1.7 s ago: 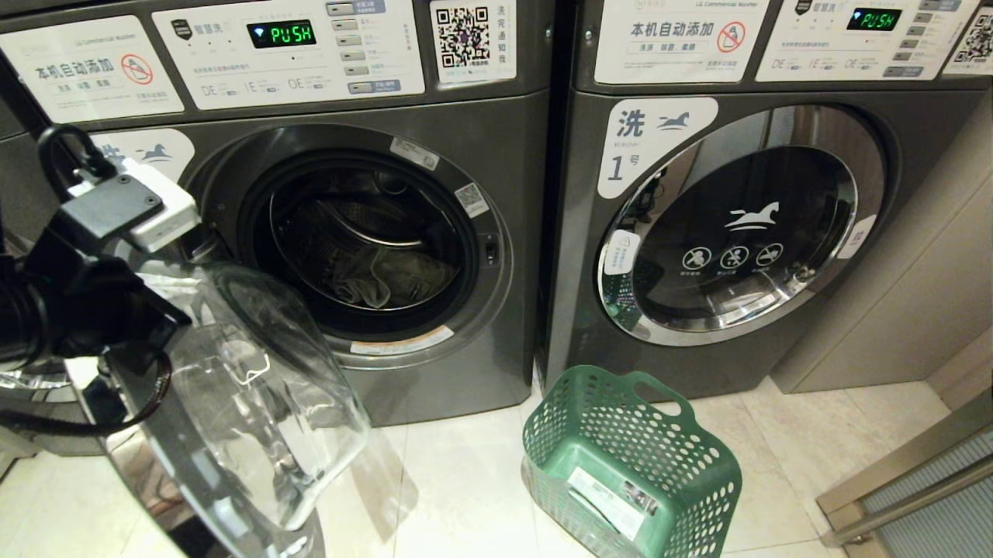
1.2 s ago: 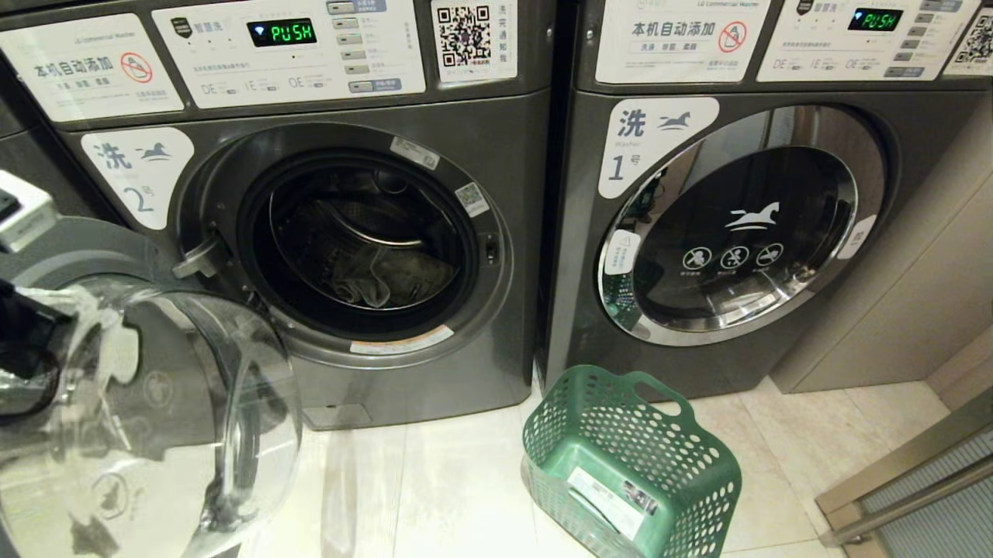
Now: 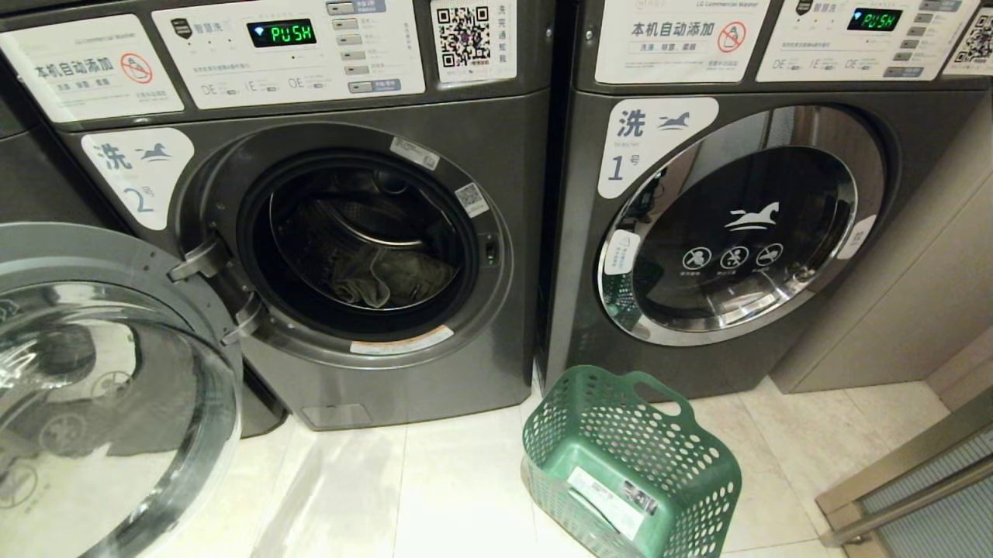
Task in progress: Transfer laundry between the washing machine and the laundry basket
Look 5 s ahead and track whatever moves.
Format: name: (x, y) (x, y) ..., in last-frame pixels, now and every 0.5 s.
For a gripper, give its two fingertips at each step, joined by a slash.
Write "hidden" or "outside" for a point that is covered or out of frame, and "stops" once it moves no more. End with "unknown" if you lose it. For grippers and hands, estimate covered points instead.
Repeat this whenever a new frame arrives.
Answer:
round glass washer door: (62, 398) (46, 382) (44, 380) (43, 379) (39, 374) (34, 369) (32, 367) (49, 367) (79, 369) (110, 370) (230, 323)
grey-green garment: (383, 274) (383, 274) (383, 274) (383, 274) (383, 274) (383, 274) (383, 274) (398, 275) (423, 276) (448, 277) (540, 282)
robot's left gripper: outside outside outside (126, 402)/(130, 402) outside outside outside stops

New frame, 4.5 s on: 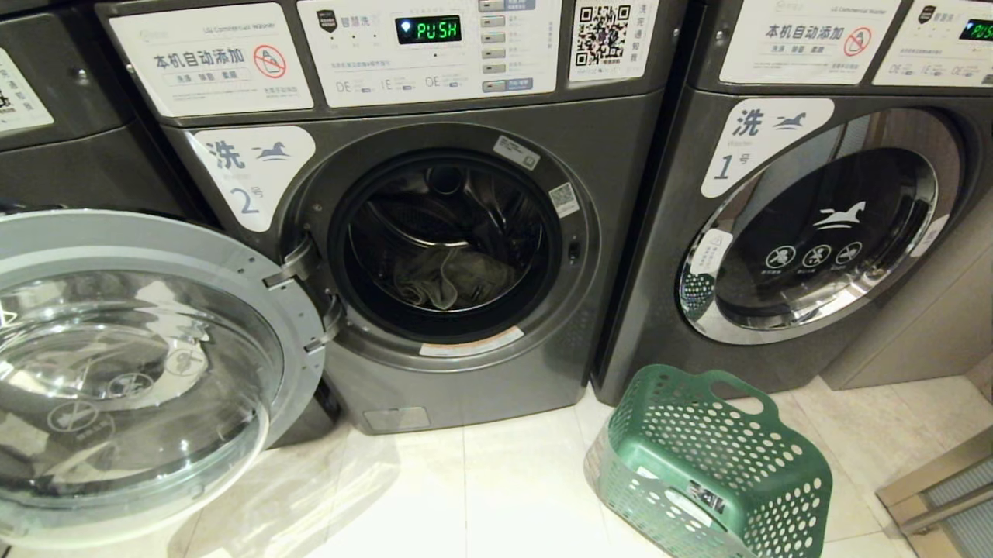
round glass washer door: (112, 370) (238, 320) (365, 269) (442, 254) (475, 250) (472, 266) (466, 303) (464, 325) (462, 339) stops
grey-green garment: (450, 277) (547, 283) (643, 288) (713, 303) (743, 312) (751, 325) (768, 357) (779, 377) (785, 389) stops
robot's right gripper: outside outside outside outside outside outside outside outside outside outside (877, 529)/(881, 529)

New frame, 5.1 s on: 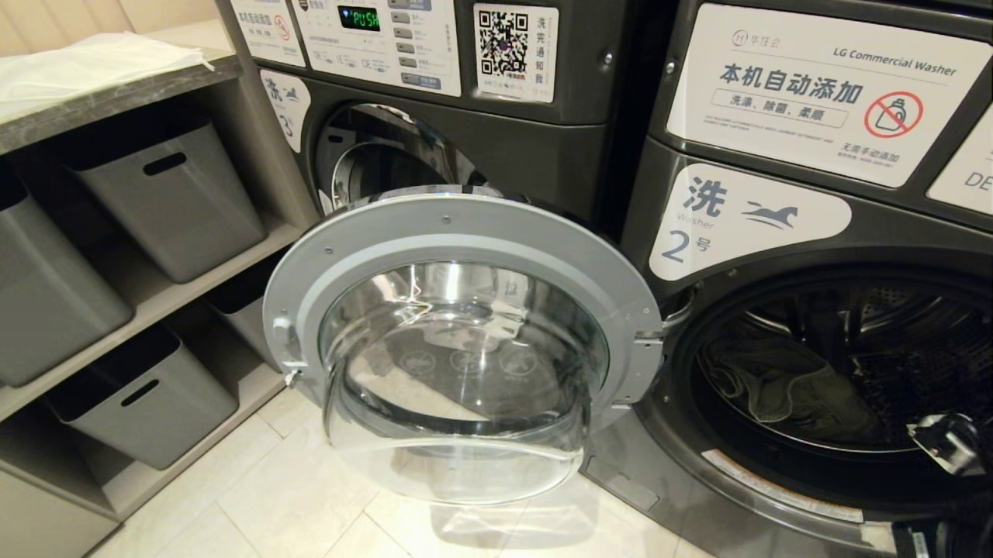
grey-green garment: (785, 389) (785, 389) (785, 389) (785, 389) (785, 389) (788, 391) (796, 401) (814, 417) (838, 441) (852, 472) (869, 514)
robot's right gripper: (865, 524)/(872, 524) (771, 457)/(821, 462) (757, 395)/(820, 407) (770, 372)/(834, 388) (777, 381)/(818, 391) (797, 385)/(801, 386) (816, 435)/(821, 436) (852, 467)/(857, 468) (903, 475)/(909, 477) (945, 510)/(952, 511) outside

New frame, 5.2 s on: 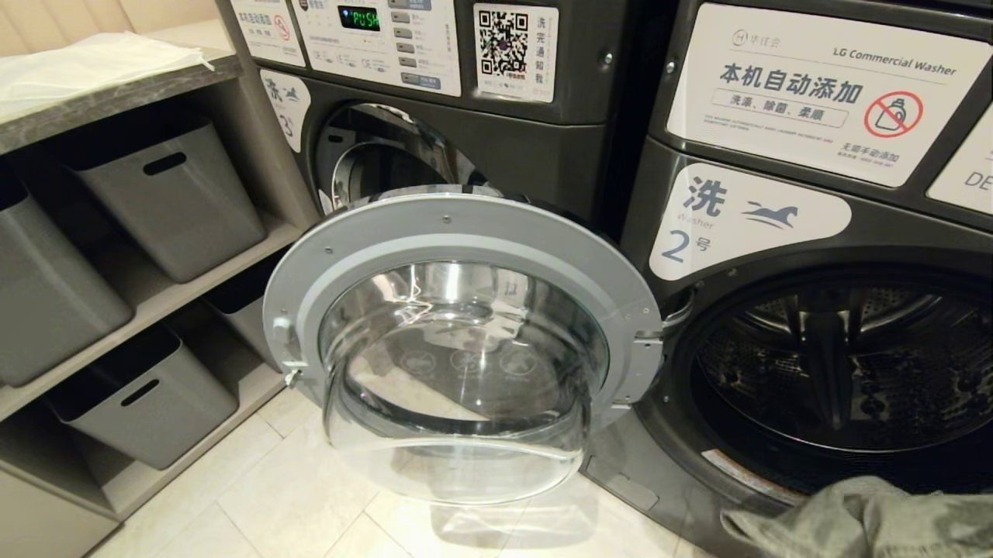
grey-green garment: (877, 535) hidden (943, 549) hidden hidden hidden hidden hidden hidden hidden hidden

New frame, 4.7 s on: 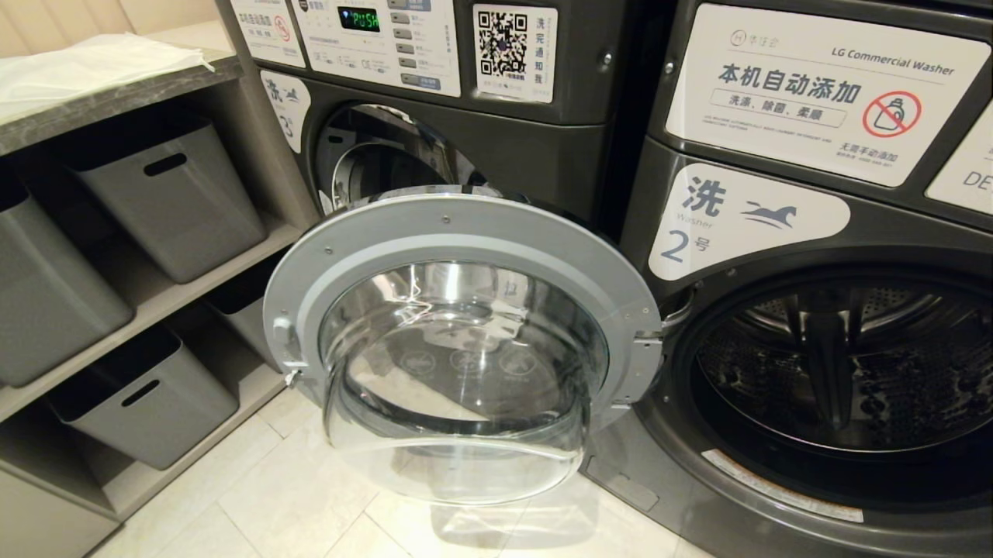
robot's right gripper: outside outside (986, 528)/outside outside outside outside outside outside stops

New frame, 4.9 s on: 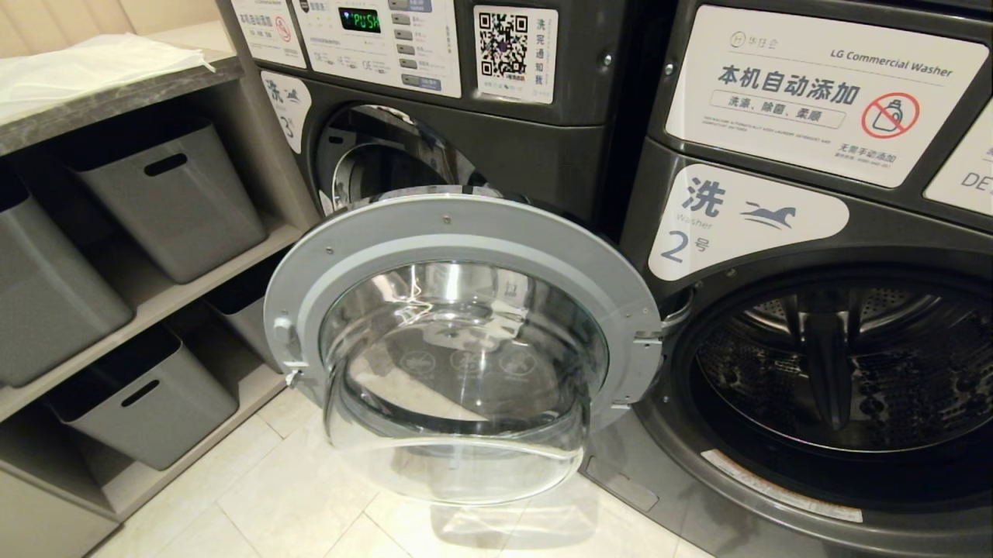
round glass washer door: (462, 339) (458, 341) (373, 368) (283, 397) (224, 406) (249, 359) (275, 312) stops

